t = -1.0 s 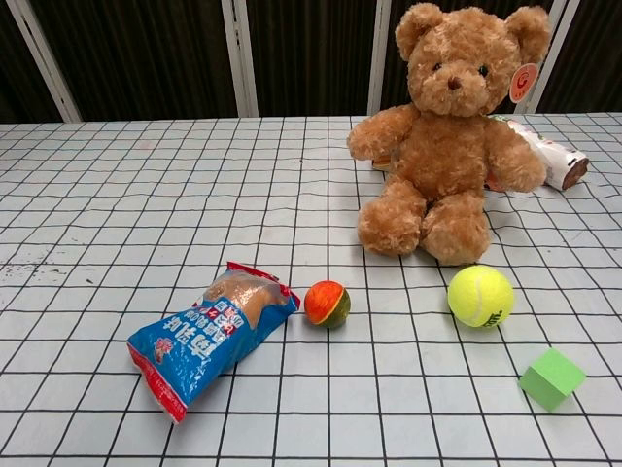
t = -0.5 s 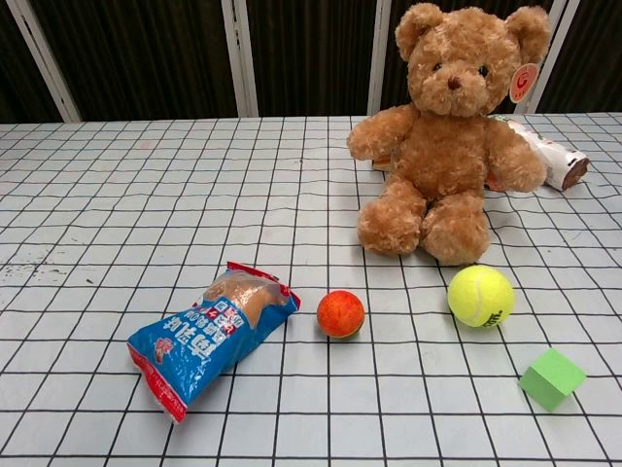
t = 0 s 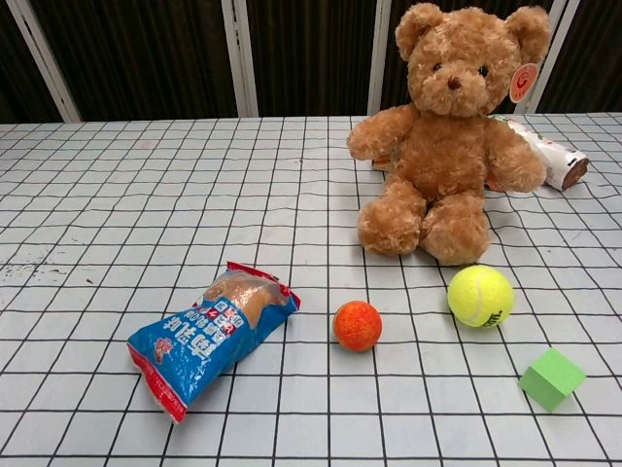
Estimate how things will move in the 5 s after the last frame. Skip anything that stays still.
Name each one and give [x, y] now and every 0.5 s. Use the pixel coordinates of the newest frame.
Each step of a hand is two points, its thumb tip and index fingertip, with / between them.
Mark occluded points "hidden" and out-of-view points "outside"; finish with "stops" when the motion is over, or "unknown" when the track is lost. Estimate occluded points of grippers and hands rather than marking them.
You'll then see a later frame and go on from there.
robot hand with orange thumb tip: outside outside outside [584, 182]/[587, 155] [550, 187]/[560, 161] [535, 181]/[552, 155] [523, 177]/[545, 154] [514, 177]/[534, 158] [509, 172]/[529, 155] [510, 169]/[529, 153] [508, 175]/[529, 156]

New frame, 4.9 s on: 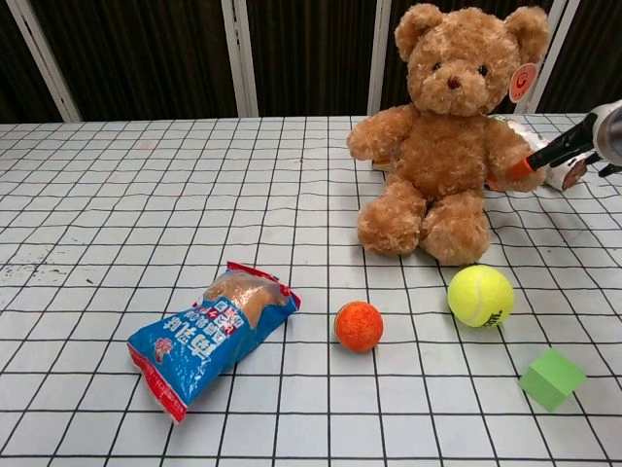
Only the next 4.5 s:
robot hand with orange thumb tip: [509, 175]/[530, 157] [504, 172]/[525, 152] [501, 165]/[521, 145] [506, 175]/[526, 155] [506, 179]/[527, 159] [503, 178]/[524, 158] [501, 179]/[522, 158] [511, 183]/[537, 156] [547, 191]/[584, 143] outside

